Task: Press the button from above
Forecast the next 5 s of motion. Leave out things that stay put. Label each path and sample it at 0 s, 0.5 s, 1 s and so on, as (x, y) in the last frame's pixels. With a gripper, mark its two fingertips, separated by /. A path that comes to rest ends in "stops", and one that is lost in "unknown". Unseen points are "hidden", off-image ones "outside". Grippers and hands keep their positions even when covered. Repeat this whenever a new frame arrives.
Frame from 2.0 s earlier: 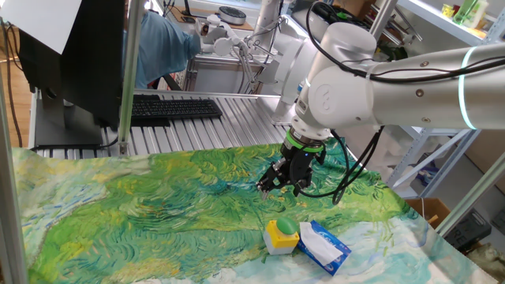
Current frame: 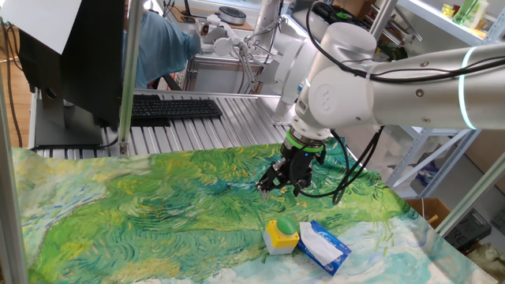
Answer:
gripper: (261, 199)/(293, 195) (263, 199)/(290, 197) (270, 200)/(283, 201) (276, 201)/(276, 201) (278, 200)/(278, 200) (284, 205)/(284, 205) (290, 208)/(290, 208) (293, 208)/(293, 208) (293, 208)/(293, 208) (293, 208)/(293, 208) (289, 212)/(289, 212)

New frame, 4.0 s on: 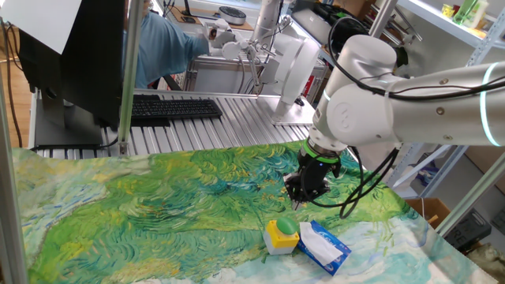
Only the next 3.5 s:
gripper: (293, 208)/(293, 208) (292, 209)/(292, 209) (288, 213)/(288, 213) (286, 219)/(286, 219) (285, 224)/(285, 224) (284, 227)/(284, 227) (285, 227)/(285, 227) (285, 220)/(285, 220)

